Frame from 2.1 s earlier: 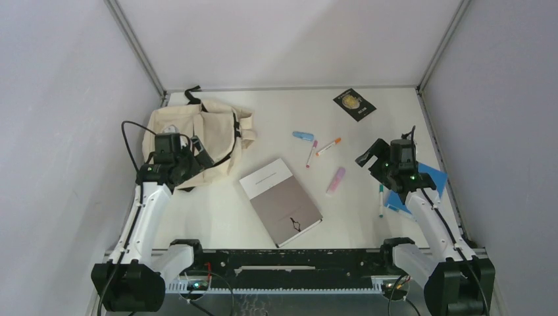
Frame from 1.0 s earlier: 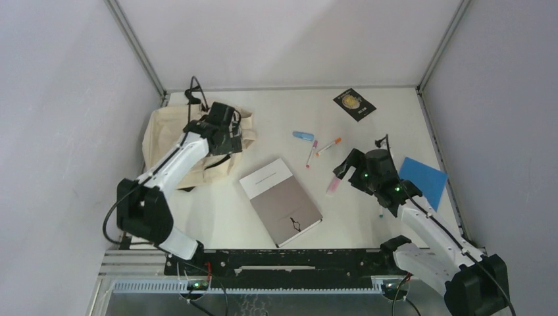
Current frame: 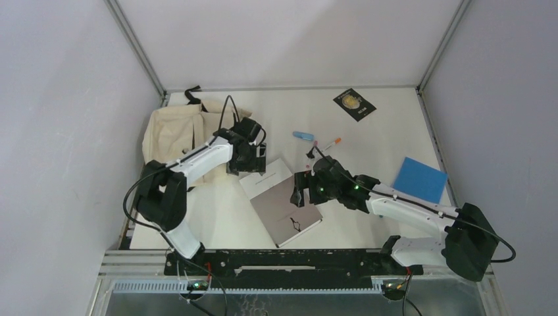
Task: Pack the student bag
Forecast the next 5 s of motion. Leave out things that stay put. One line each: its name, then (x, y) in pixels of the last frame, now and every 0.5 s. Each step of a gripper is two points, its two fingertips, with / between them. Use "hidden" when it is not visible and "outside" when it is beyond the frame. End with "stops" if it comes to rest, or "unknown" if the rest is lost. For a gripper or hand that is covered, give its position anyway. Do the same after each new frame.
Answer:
cream canvas backpack: (194, 144) (194, 144) (194, 144) (194, 144) (195, 144) (207, 147) (220, 149) (232, 152) (229, 146) stops
grey and white book: (281, 203) (285, 204) (292, 208) (299, 212) (304, 215) (304, 215) (304, 215) (304, 215) (304, 215) (303, 214) (298, 211)
robot's left gripper: (239, 174)/(261, 173) (248, 183)/(269, 182) (262, 196)/(283, 195) (241, 161)/(264, 160) (217, 137)/(235, 136) (230, 128)/(230, 128) (226, 135)/(226, 135) (206, 122)/(225, 121) (246, 167)/(267, 171) (252, 189)/(273, 192) (256, 194)/(277, 196)
robot's right gripper: (292, 201)/(311, 196) (303, 213)/(325, 212) (329, 198)/(352, 204) (328, 192)/(351, 198) (326, 190)/(348, 196) (326, 191)/(348, 197) (327, 194)/(348, 201) (334, 198)/(355, 206) (340, 216)/(360, 226) (329, 211)/(347, 221) (330, 206)/(347, 214)

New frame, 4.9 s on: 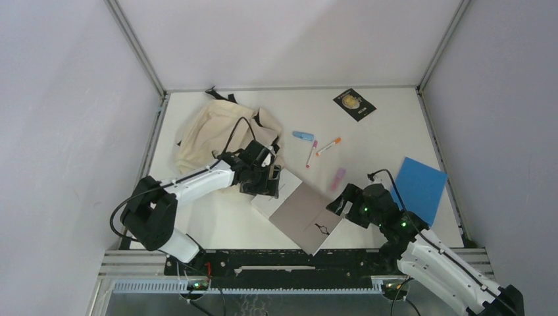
grey and white book: (298, 211) (298, 211) (294, 215) (294, 216) (290, 216) (286, 216) (283, 213) (287, 206) (285, 206) (282, 205) (281, 201)
robot's left gripper: (257, 194)/(277, 196) (248, 202)/(269, 201) (256, 211)/(275, 208) (255, 202)/(273, 198) (254, 213)/(273, 207) (257, 212)/(274, 207) (255, 209)/(273, 204) (253, 202)/(272, 198) (254, 211)/(270, 204) (257, 216)/(269, 205) (261, 212)/(269, 200)
robot's right gripper: (329, 207)/(346, 216) (326, 209)/(343, 214) (320, 214)/(325, 214) (314, 209)/(327, 211) (308, 205)/(314, 208) (307, 207)/(307, 207) (304, 209)/(304, 209) (306, 196)/(306, 196) (306, 196)/(306, 196) (304, 194)/(304, 194) (303, 193)/(303, 193)

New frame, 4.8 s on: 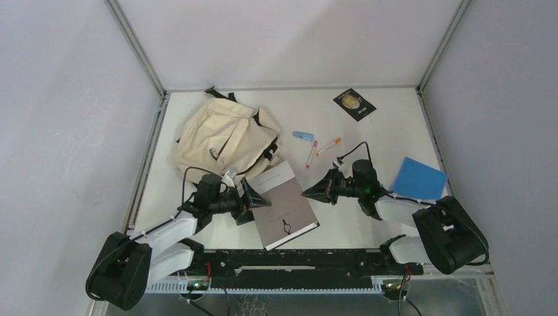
grey and white book: (281, 205) (282, 196) (283, 188) (283, 174) (281, 151) (279, 140) (278, 138) (292, 138) (334, 146) (358, 153) (330, 163)
robot's left gripper: (260, 216)/(270, 203) (260, 207)/(265, 199) (263, 195)/(265, 191) (258, 168)/(260, 165) (257, 149)/(259, 145) (258, 143)/(259, 140) (257, 142)/(259, 139) (245, 163)/(257, 150) (241, 155)/(262, 157) (247, 146)/(267, 151) (249, 141)/(249, 141)
robot's right gripper: (303, 193)/(303, 193) (306, 197)/(306, 197) (310, 196)/(317, 206) (323, 183)/(330, 194) (316, 182)/(316, 191) (303, 166)/(304, 175) (292, 153)/(291, 159) (305, 155)/(305, 155) (360, 151)/(360, 151) (365, 169)/(365, 170) (351, 174)/(351, 174)

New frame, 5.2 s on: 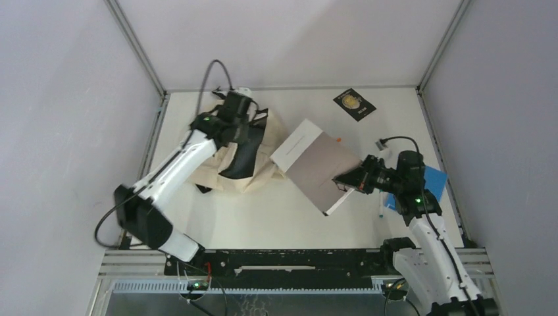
cream canvas backpack: (234, 150) (232, 156) (235, 160) (239, 163) (235, 163) stops
grey and white book: (316, 167) (279, 173) (257, 167) (238, 158) (233, 157) (233, 158) (230, 159) (225, 160) (225, 161) stops
robot's left gripper: (239, 135)/(239, 135) (236, 144)/(236, 144) (234, 140)/(234, 140) (237, 140)/(237, 140) (230, 138)/(230, 138) (222, 139)/(222, 139) (227, 143)/(227, 143) (230, 146)/(230, 146) (231, 147)/(231, 147) (230, 147)/(230, 147) (226, 149)/(226, 149)
robot's right gripper: (335, 179)/(335, 179) (296, 182)/(296, 182) (268, 172)/(268, 172) (246, 164)/(246, 165) (235, 158)/(250, 167) (244, 165)/(262, 170) (252, 170)/(254, 171) (242, 173)/(253, 175) (242, 182)/(256, 183) (258, 183)/(258, 183) (260, 177)/(260, 177)

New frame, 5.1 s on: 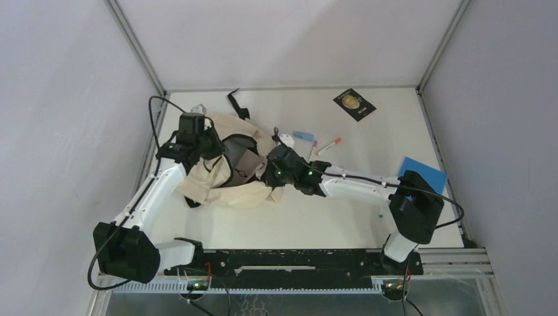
cream canvas backpack: (232, 163) (233, 166) (233, 167) (236, 166) (239, 168) (242, 172) (244, 174) (246, 177) (247, 177) (252, 177) (258, 176)
grey and white book: (229, 162) (231, 165) (230, 166) (236, 167) (241, 169) (244, 171) (246, 174) (247, 176) (247, 177) (251, 176) (255, 175)
robot's left gripper: (226, 149)/(226, 149) (226, 152)/(226, 152) (229, 158)/(229, 158) (229, 158)/(229, 158) (228, 159)/(228, 159) (228, 163)/(228, 163) (227, 170)/(227, 170) (226, 172)/(226, 172) (226, 172)/(226, 172) (224, 172)/(224, 172) (220, 174)/(220, 174)
robot's right gripper: (262, 179)/(262, 179) (266, 181)/(276, 181) (252, 168)/(272, 166) (276, 172)/(276, 172) (282, 173)/(282, 173) (278, 177)/(292, 175) (298, 167)/(298, 167) (282, 160)/(299, 159) (282, 160)/(294, 160) (297, 148)/(297, 148) (305, 152)/(305, 152)

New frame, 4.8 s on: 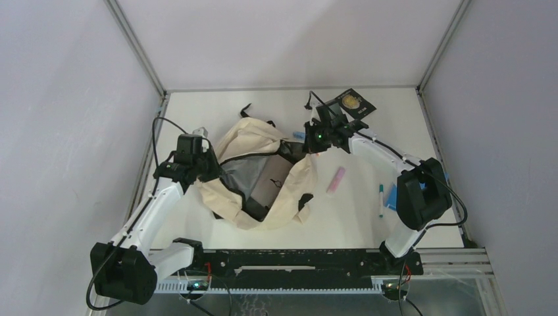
cream canvas backpack: (259, 175) (250, 176) (233, 171) (226, 167) stops
grey and white book: (256, 174) (248, 175) (232, 170) (225, 170) hidden hidden hidden hidden hidden hidden hidden
blue notebook: (417, 192) (417, 192) (417, 192) (417, 192) (417, 192) (410, 183) (397, 168) (390, 161) stops
white pen with teal cap: (381, 201) (381, 201) (381, 201) (381, 201) (381, 201) (378, 200) (372, 198) stops
robot's left gripper: (223, 173)/(223, 173) (218, 174)/(218, 174) (201, 144)/(201, 144) (197, 138)/(207, 133) (243, 132)/(263, 132) (265, 141)/(283, 143) (266, 143)/(284, 145) (270, 146)/(287, 148) stops
robot's right gripper: (304, 150)/(304, 150) (294, 154)/(307, 150) (321, 153)/(337, 156) (389, 153)/(405, 166) (434, 188)/(443, 209) (417, 194)/(425, 214) (389, 177)/(398, 195) (375, 169)/(386, 185) (382, 176)/(389, 193) (381, 171)/(386, 187) (381, 169)/(385, 185)

